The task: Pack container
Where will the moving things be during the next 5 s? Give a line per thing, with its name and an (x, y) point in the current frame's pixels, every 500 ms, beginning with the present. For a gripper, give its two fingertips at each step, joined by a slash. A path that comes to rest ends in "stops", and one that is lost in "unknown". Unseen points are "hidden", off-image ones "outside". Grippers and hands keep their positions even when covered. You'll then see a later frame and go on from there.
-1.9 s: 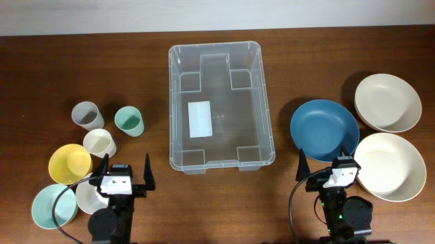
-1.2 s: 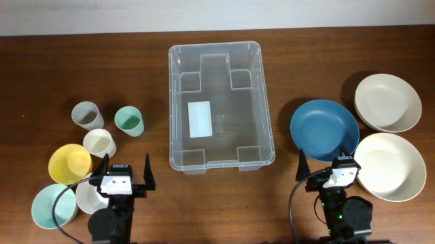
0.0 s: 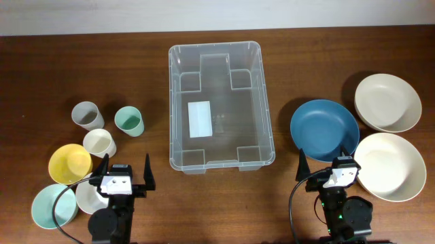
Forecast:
blue bowl: (325, 130) (325, 130) (325, 130) (325, 130) (325, 130) (325, 130) (325, 130) (325, 130) (308, 128) (304, 127) (304, 125)
robot's left gripper: (107, 154)/(146, 154) (107, 154)/(146, 154) (108, 155)/(146, 154) (101, 147)/(140, 144) (97, 131)/(137, 125) (102, 132)/(141, 127) stops
robot's right gripper: (302, 149)/(338, 147) (302, 149)/(338, 147) (302, 149)/(337, 148) (304, 141)/(340, 142) (343, 115)/(380, 127) (348, 114)/(382, 123) (337, 121)/(367, 130) (330, 126)/(356, 134) (330, 126)/(336, 127) (326, 128)/(337, 130) (328, 133)/(328, 133)

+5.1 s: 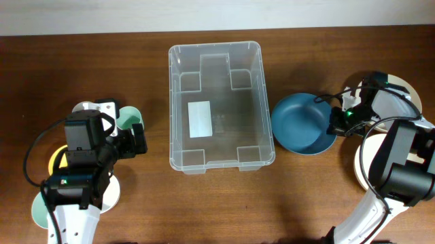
clear plastic bin: (220, 106) (220, 106) (220, 106) (221, 106) (224, 106) (226, 106) (226, 106) (226, 109) (227, 113) stops
blue bowl: (304, 124) (308, 104) (273, 74) (239, 71) (230, 88) (228, 96) (228, 96) (228, 98) (228, 102) stops
robot's right gripper: (328, 133)/(328, 133) (336, 114)/(336, 114) (333, 68)/(333, 68) (258, 59)/(258, 59) (249, 78)/(252, 78) (252, 90)/(257, 89) (230, 127)/(230, 127) (228, 160)/(228, 160) (227, 167)/(227, 167) (255, 83)/(273, 79) (355, 63)/(384, 68)

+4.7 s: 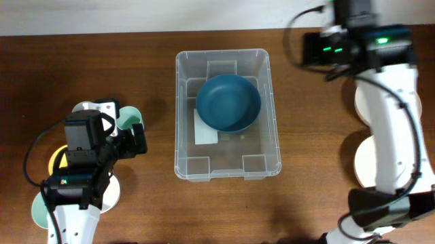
large beige bowl: (388, 103) (388, 103) (388, 103) (388, 103) (388, 103) (387, 94) (383, 80) (309, 47) (236, 70) (231, 91) (229, 99)
robot's right gripper: (307, 51)/(337, 50) (352, 79)/(379, 85) (343, 102)/(365, 105) (349, 100)/(361, 101) (354, 102)/(358, 103) (357, 102)/(357, 102) (348, 66)/(348, 66) (261, 61)/(261, 61) (222, 101)/(222, 101) (220, 121)/(224, 110) (241, 70)/(254, 61)

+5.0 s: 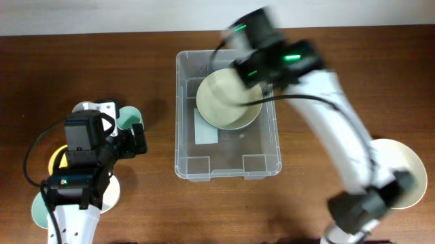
large cream bowl: (391, 174) (391, 174) (391, 174) (391, 174) (391, 174) (392, 174) (393, 158) (354, 95) (269, 46) (227, 72) (231, 97)
robot's right gripper: (241, 70)/(254, 61) (339, 99)/(355, 102) (372, 126)/(402, 143) (362, 136)/(385, 152) (355, 148)/(371, 158) (361, 154)/(364, 156) (363, 155)/(363, 155) (328, 71)/(328, 71) (228, 85)/(228, 85) (216, 106)/(217, 106) (216, 110)/(219, 102)

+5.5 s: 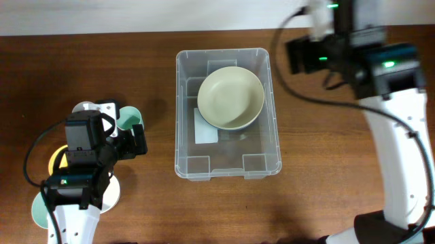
green cup: (129, 121) (129, 121) (129, 121) (130, 121) (134, 119) hidden hidden (248, 147) (249, 152) (251, 155) (254, 157)
robot's left gripper: (103, 133)/(141, 128) (97, 121)/(137, 116) (112, 107)/(147, 102) (132, 113)/(159, 110) (146, 115)/(146, 115) (155, 73)/(156, 73) (234, 108)/(234, 108) (258, 149)/(259, 149) (261, 154)/(261, 154) (258, 153)/(266, 157) (240, 110)/(264, 120)
robot's right gripper: (287, 51)/(328, 37) (348, 97)/(387, 110) (349, 123)/(389, 139) (339, 136)/(377, 151) stops

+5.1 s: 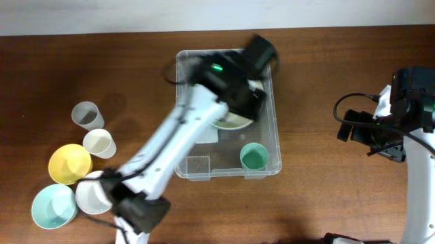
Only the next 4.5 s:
cream cup: (100, 144) (100, 144) (100, 144) (102, 142) (106, 140) (161, 138) (216, 135) (243, 143) (251, 155) (253, 155)
robot's left gripper: (225, 97)/(252, 106) (94, 92)/(125, 84) (96, 132)/(122, 121) (112, 139)/(122, 135) (120, 133)/(120, 133) (185, 100)/(185, 100) (248, 131)/(249, 131) (264, 146)/(265, 146) (254, 150)/(275, 156) (189, 100)/(219, 100)
robot's right gripper: (339, 134)/(377, 149) (339, 134)/(377, 149) (339, 134)/(377, 149) (339, 134)/(377, 149) (339, 134)/(377, 149) (339, 134)/(377, 149) (348, 137)/(385, 154) (354, 138)/(391, 158) stops

